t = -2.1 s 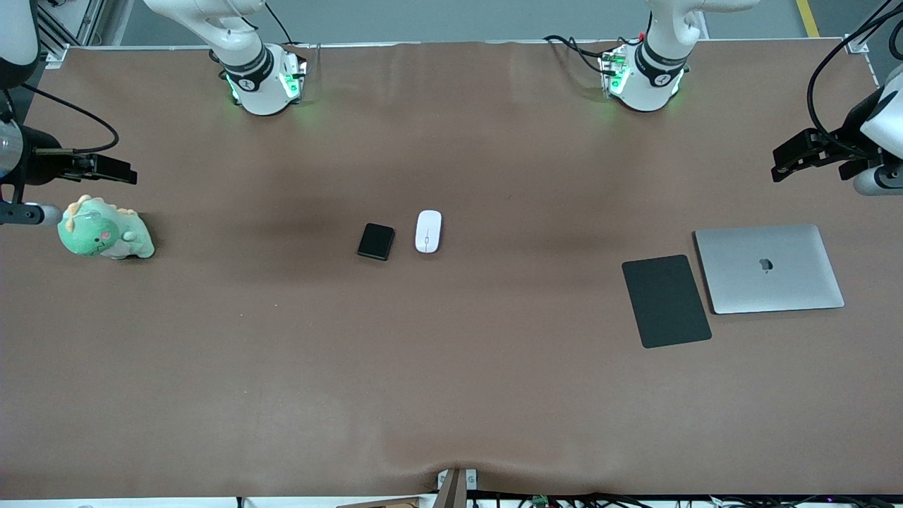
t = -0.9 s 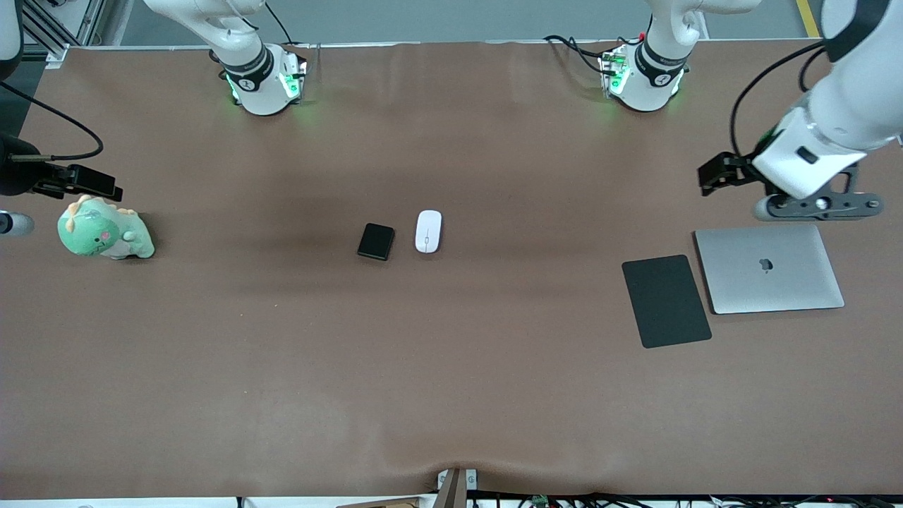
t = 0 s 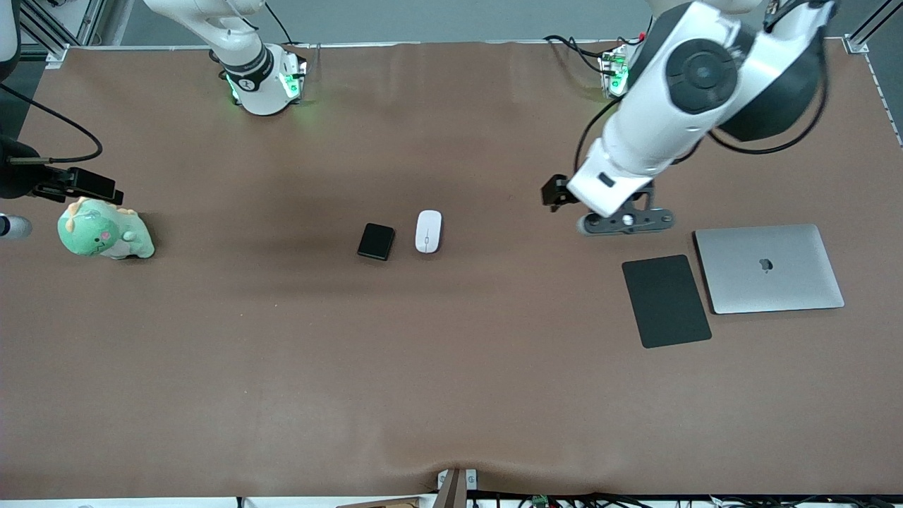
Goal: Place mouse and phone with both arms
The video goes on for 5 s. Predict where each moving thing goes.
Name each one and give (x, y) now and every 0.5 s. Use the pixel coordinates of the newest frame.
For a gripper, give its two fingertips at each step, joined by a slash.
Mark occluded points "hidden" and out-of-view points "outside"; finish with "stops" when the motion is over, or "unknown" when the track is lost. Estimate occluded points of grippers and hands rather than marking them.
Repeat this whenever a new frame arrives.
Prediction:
white computer mouse: (427, 230) (427, 230) (427, 230) (427, 230) (427, 230) (427, 230) (427, 230) (426, 232) (443, 244) (466, 257) (501, 271)
robot's left gripper: (553, 207)/(603, 205) (491, 211)/(537, 206) (443, 215)/(484, 211) (413, 216)/(451, 214) (403, 225)/(439, 224) (407, 227)/(443, 229) (411, 228)/(445, 231) (414, 232)/(438, 235) (412, 237)/(435, 240) (428, 256)/(453, 255) (479, 273)/(506, 268)
robot's right gripper: (68, 197)/(120, 199) (69, 198)/(121, 200) (90, 211)/(140, 212) (114, 228)/(162, 228) (145, 239)/(191, 242) (180, 243)/(224, 247) (201, 248)/(243, 253) (223, 249)/(263, 255) (239, 248)/(279, 255) (275, 252)/(312, 261) (318, 250)/(353, 259)

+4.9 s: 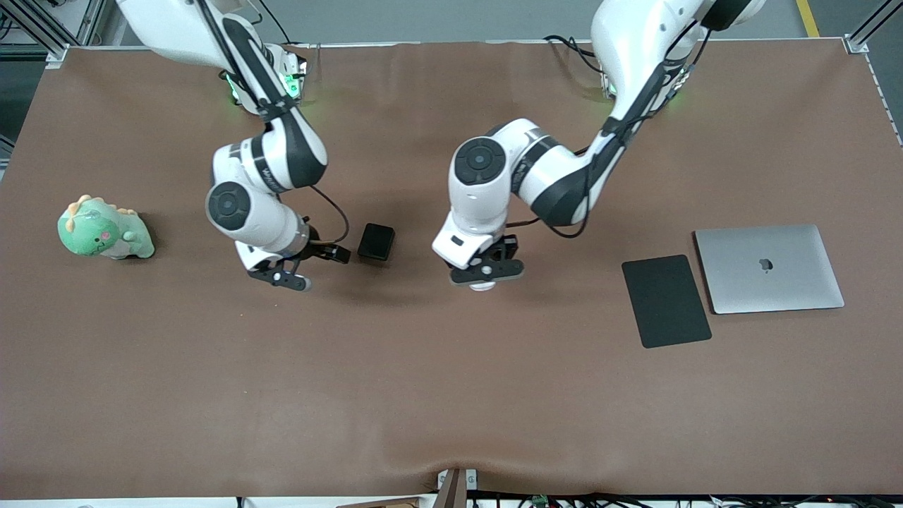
white computer mouse: (483, 268) (564, 281) (644, 293) (651, 292) (666, 292) (665, 296) (666, 308) (667, 321) stops
small black phone: (375, 241) (375, 241) (375, 241) (375, 241) (375, 241) (375, 241) (376, 241) (366, 248) (309, 255) (240, 263) (207, 251)
robot's left gripper: (467, 270)/(493, 266) (549, 298)/(575, 290) (634, 306)/(660, 298) (644, 303)/(669, 296) (658, 298)/(683, 297) (655, 297)/(679, 297) (655, 311)/(679, 311) (655, 323)/(679, 324) (653, 328)/(690, 330) (667, 319)/(710, 322) (706, 276)/(755, 274)
robot's right gripper: (310, 250)/(345, 259) (338, 250)/(372, 258) (349, 251)/(383, 257) (349, 250)/(383, 256) (350, 249)/(383, 256) (355, 246)/(388, 253) (365, 243)/(392, 248) (356, 246)/(383, 252) (292, 264)/(318, 272) (225, 271)/(253, 277) (189, 253)/(216, 256)

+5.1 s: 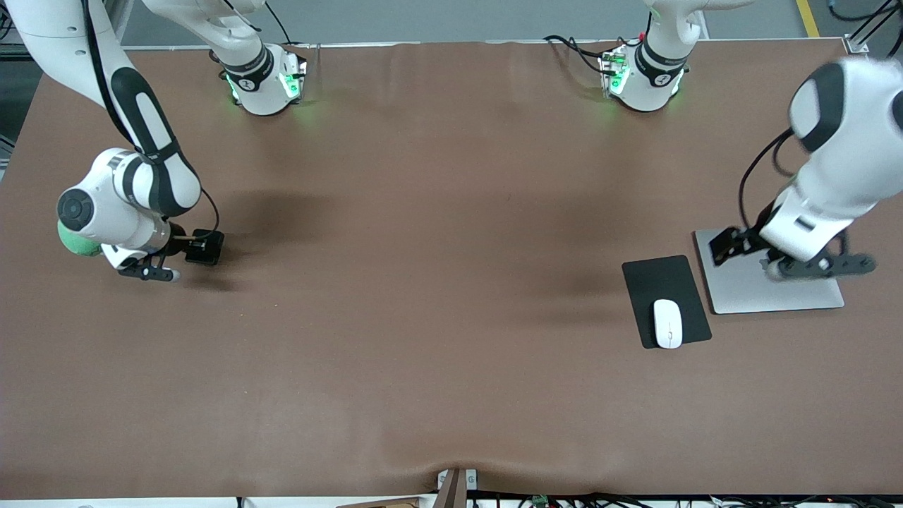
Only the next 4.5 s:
robot's left gripper: (717, 263)/(767, 260) (780, 183)/(841, 183) (793, 149)/(858, 150) (783, 159)/(844, 158) (778, 170)/(838, 169) (782, 178)/(842, 178) (786, 184)/(847, 184) stops
robot's right gripper: (190, 249)/(217, 252) (193, 243)/(220, 246) (182, 254)/(216, 256) (139, 276)/(179, 274) (65, 282)/(117, 278) (12, 249)/(71, 244) outside/(59, 173) (39, 163)/(98, 153) stops

